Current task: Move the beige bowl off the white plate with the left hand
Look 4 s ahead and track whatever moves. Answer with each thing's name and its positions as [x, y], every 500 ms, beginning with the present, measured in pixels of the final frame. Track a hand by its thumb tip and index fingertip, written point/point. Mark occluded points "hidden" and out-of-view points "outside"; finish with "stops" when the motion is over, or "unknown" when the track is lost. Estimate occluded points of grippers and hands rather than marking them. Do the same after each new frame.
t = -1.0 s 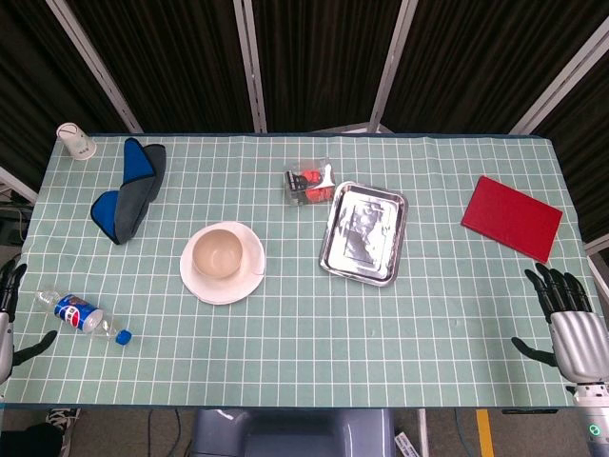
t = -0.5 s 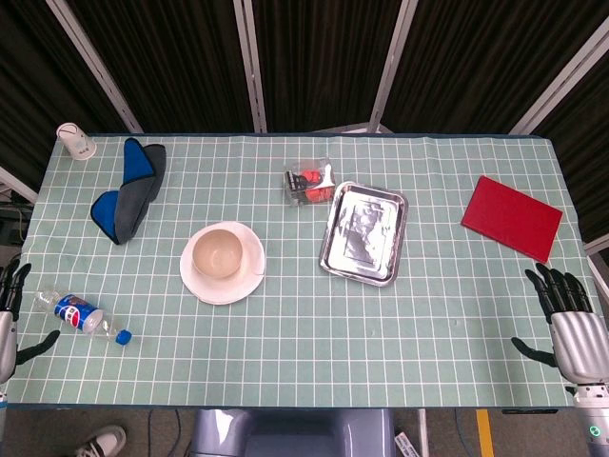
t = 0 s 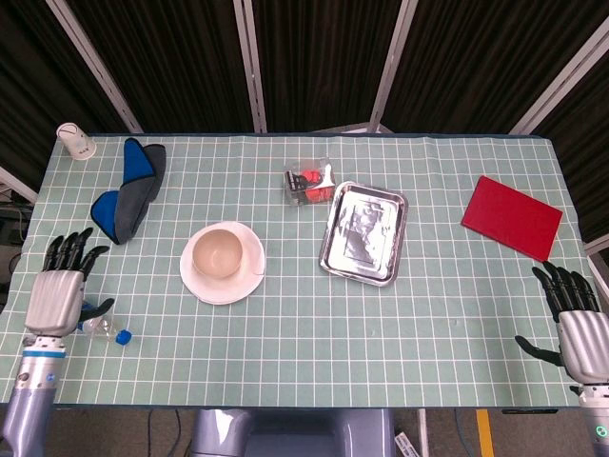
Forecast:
beige bowl: [217, 253] [217, 253] [217, 253] [217, 253] [217, 248] [251, 269] [277, 302] [270, 308] [270, 308]
left robot hand: [113, 300]/[108, 248] [163, 281]/[166, 250] [190, 278]/[193, 258] [203, 274]/[205, 264] [206, 271]/[207, 266] [233, 291]/[235, 285] [256, 321]/[260, 315] [245, 328]/[260, 304] [210, 316]/[226, 262]
right robot hand: [516, 337]/[532, 268] [519, 335]/[538, 266] [524, 334]/[547, 264] [526, 333]/[550, 263] [525, 333]/[549, 263] [524, 333]/[547, 264] [527, 332]/[552, 262] [525, 333]/[549, 263] [524, 333]/[546, 264]

